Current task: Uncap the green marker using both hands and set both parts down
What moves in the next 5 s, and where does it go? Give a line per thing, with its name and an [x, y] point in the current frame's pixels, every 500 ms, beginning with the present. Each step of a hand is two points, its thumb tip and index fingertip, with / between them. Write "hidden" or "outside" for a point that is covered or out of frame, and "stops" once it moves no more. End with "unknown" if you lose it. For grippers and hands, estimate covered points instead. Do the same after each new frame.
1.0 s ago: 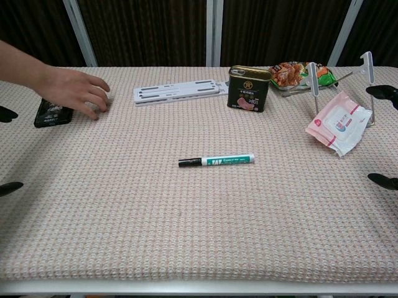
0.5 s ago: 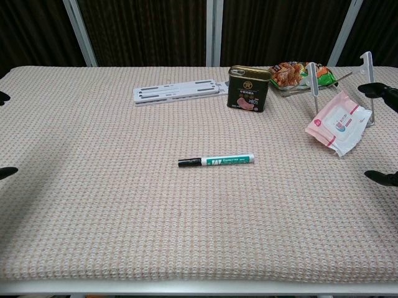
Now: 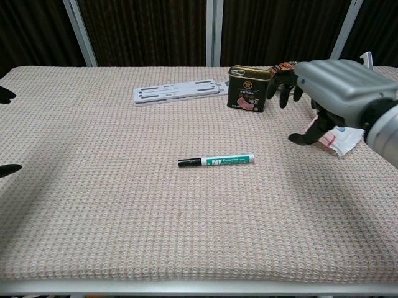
green and white marker: [227, 160] [227, 160] [227, 160] [227, 161] [227, 161] [228, 161] [230, 150] [231, 109] [216, 78] [197, 78] [193, 83]
black marker cap: [190, 163] [190, 163] [190, 163] [190, 163] [190, 163] [191, 164] [193, 154] [191, 109] [176, 74] [156, 75] [152, 81]
left robot hand: [21, 166]/[16, 96] [24, 166]/[19, 96] [28, 169]/[24, 102] [29, 173]/[26, 107] [30, 177]/[27, 110] [31, 180]/[29, 115] [34, 175]/[31, 110] [47, 133]/[43, 74] [103, 68]/[104, 26] [134, 87]/[126, 31] [131, 91]/[126, 56]
right robot hand: [289, 137]/[269, 97] [241, 151]/[224, 132] [249, 161]/[234, 147] [243, 167]/[231, 154] [242, 169]/[229, 154] [242, 169]/[231, 156] [244, 157]/[234, 145] [244, 118]/[235, 104] [231, 87]/[225, 73] [211, 86]/[205, 73] [208, 91]/[201, 77]

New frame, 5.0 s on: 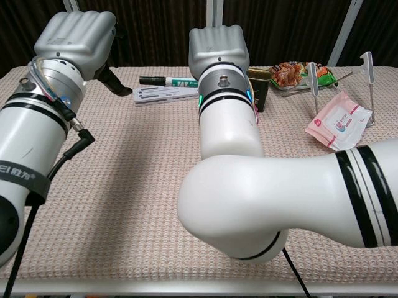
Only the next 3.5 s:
green and white marker: [193, 83] [193, 82] [193, 81] [194, 81] [202, 83] [257, 99] [272, 143] [274, 157]
black marker cap: [152, 81] [152, 80] [152, 79] [151, 79] [133, 82] [96, 102] [96, 147] [102, 146]
left robot hand: [131, 91]/[126, 56] [138, 91]/[135, 67] [145, 89]/[142, 74] [149, 86]/[145, 74] [131, 89]/[127, 79] [95, 109]/[88, 99] [90, 150]/[87, 124] [75, 137]/[73, 99]
right robot hand: [208, 91]/[201, 77] [208, 90]/[201, 76] [208, 89]/[201, 76] [210, 89]/[203, 76] [225, 92]/[217, 78] [275, 112]/[269, 95] [289, 155]/[282, 138] [291, 153]/[282, 112]

